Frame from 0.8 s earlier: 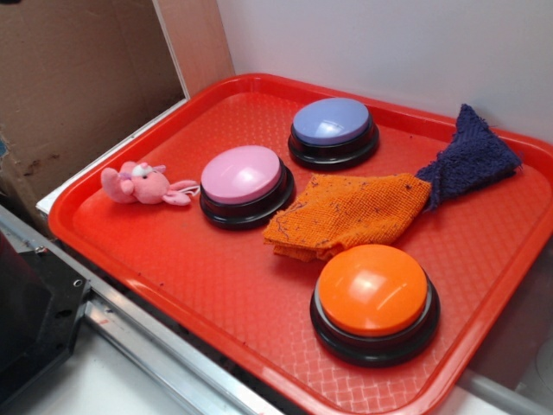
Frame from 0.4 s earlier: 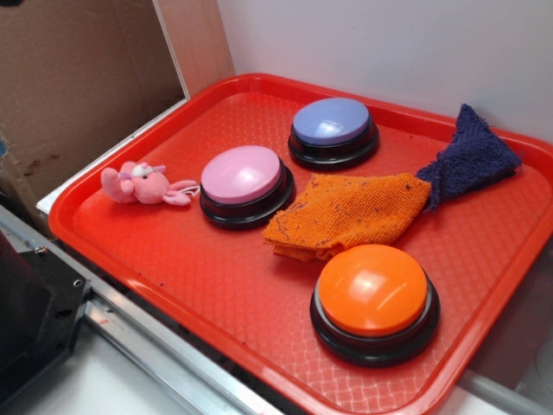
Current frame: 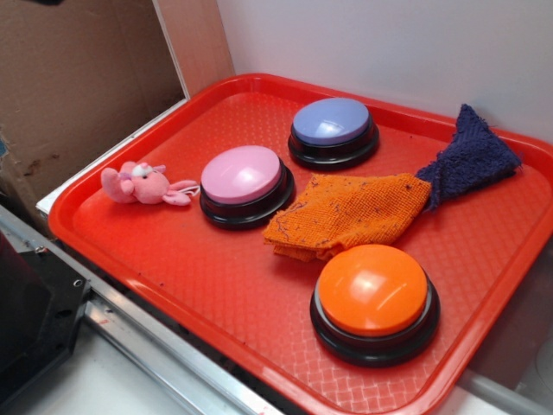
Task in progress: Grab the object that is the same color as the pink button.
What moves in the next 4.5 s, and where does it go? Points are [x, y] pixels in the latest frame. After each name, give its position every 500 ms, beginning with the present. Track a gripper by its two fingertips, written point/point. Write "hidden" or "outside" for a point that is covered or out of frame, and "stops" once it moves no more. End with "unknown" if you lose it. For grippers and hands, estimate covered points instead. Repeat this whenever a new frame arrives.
pink plush toy: [145, 184] [145, 184] [145, 184] [145, 184] [145, 184] [145, 184] [146, 182] [147, 176] [146, 161] [124, 86]
robot's right gripper: outside [56, 36]/[80, 66] [76, 105]/[95, 138] [98, 119]/[119, 151] [125, 155]/[146, 191] [127, 160]/[147, 196] [129, 173]/[150, 203] [135, 179]/[151, 202] [132, 168]/[143, 181] [101, 88]/[125, 90]

